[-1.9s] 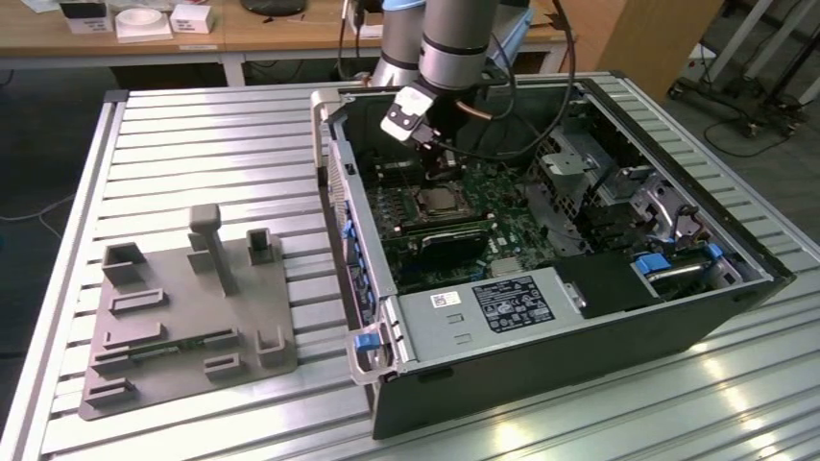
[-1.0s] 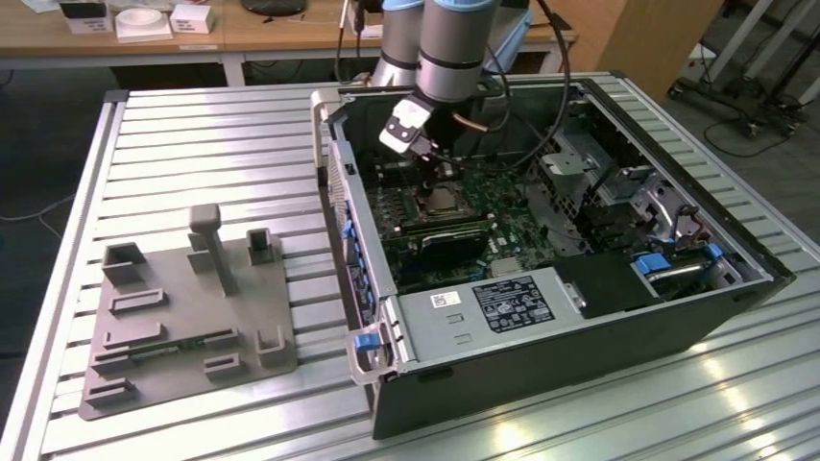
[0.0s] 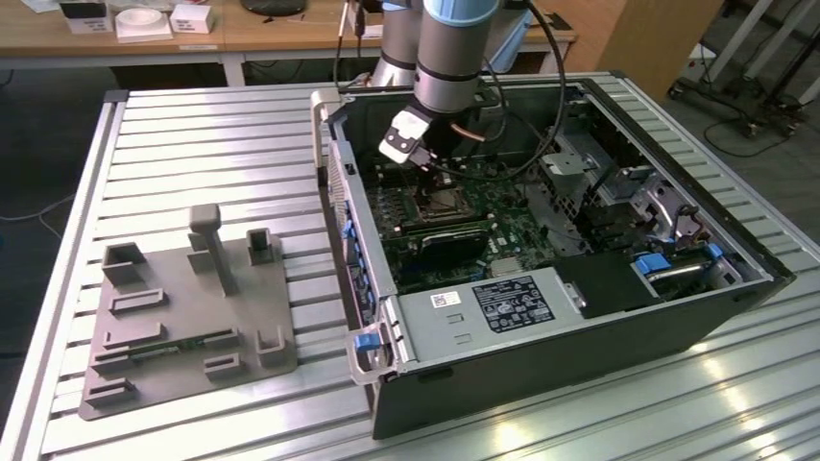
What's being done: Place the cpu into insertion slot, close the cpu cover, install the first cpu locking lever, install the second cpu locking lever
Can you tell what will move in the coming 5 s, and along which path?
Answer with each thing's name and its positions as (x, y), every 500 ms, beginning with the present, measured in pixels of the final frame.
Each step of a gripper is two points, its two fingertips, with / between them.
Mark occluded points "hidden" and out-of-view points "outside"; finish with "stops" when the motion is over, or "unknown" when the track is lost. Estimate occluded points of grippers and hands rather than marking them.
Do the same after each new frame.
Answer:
gripper: (425, 205)/(425, 205) (425, 203)/(425, 203) (426, 202)/(426, 202) (430, 201)/(430, 201) (438, 200)/(438, 200) (441, 199)/(441, 199) (442, 199)/(441, 199) (442, 199)/(442, 199) (442, 199)/(442, 199) (443, 195)/(443, 195) (444, 190)/(444, 190)

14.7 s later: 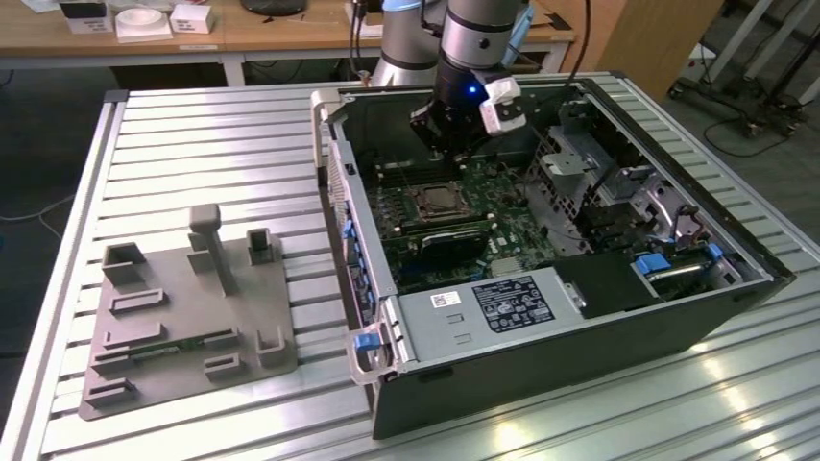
gripper: (445, 172)/(445, 172) (444, 172)/(444, 172) (444, 173)/(444, 173) (443, 173)/(443, 173) (438, 174)/(438, 174) (437, 174)/(437, 174) (437, 174)/(437, 174) (437, 174)/(437, 174) (432, 174)/(432, 174) (423, 176)/(423, 176) (414, 177)/(414, 177)

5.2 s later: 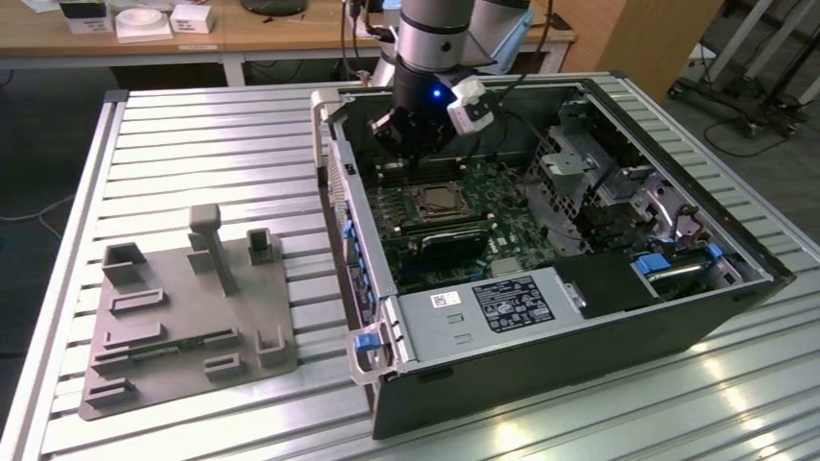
gripper: (410, 177)/(410, 177) (405, 178)/(405, 178) (402, 179)/(402, 179) (402, 179)/(402, 179) (399, 179)/(399, 179) (398, 177)/(398, 177) (397, 174)/(396, 174) stops

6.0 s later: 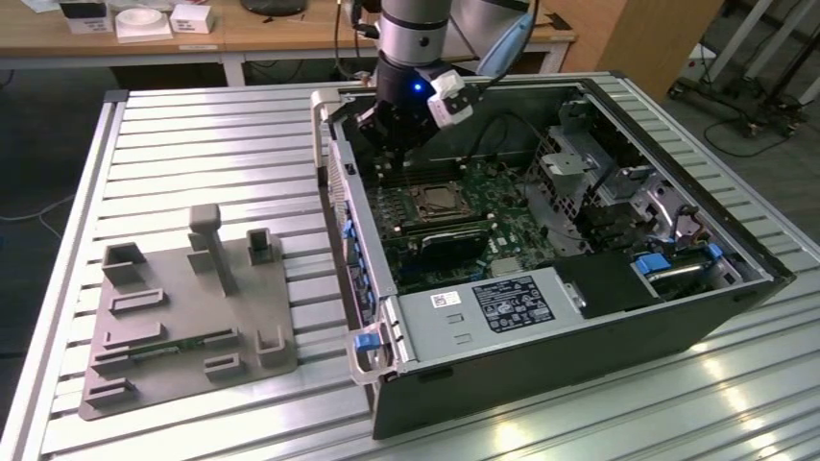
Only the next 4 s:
cpu locking lever: (406, 174) (409, 171) (417, 171) (432, 173) stops
gripper: (397, 170)/(397, 170) (401, 169)/(401, 169) (407, 169)/(407, 169) (410, 168)/(410, 168) (411, 168)/(411, 168) (412, 168)/(411, 168) (414, 168)/(414, 168) stops

